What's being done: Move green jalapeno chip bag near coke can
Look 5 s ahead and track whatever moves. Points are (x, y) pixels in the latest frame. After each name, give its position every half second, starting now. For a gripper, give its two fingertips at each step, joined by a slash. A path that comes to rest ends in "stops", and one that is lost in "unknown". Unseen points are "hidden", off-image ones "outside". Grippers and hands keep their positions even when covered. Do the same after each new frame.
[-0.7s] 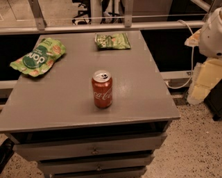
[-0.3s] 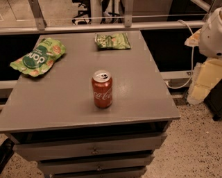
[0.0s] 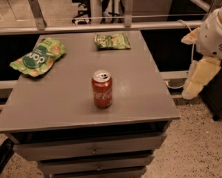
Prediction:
robot gripper with yellow fingers: (186, 97)/(182, 41) (161, 79)/(160, 32) (153, 73)/(153, 30) (142, 68)/(148, 29) (131, 60)/(141, 26) (118, 51)/(133, 23) (112, 48)/(128, 26) (110, 48)/(126, 31) (112, 45)/(122, 35) (116, 42)/(121, 36) (119, 39)/(122, 35)

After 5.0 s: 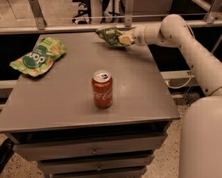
green jalapeno chip bag: (114, 37) (117, 40) (120, 44) (121, 55) (122, 62) (123, 67) (123, 71) (127, 77) (130, 80) stops
robot gripper with yellow fingers: (119, 39)/(122, 35) (123, 42)/(127, 36) (127, 45)/(132, 37) (128, 55)/(132, 46) (129, 61)/(132, 52) (130, 66)/(133, 57) (129, 69)/(131, 60) (130, 78)/(129, 58) (137, 89)/(133, 46) (142, 83)/(141, 40) (153, 73)/(156, 29)

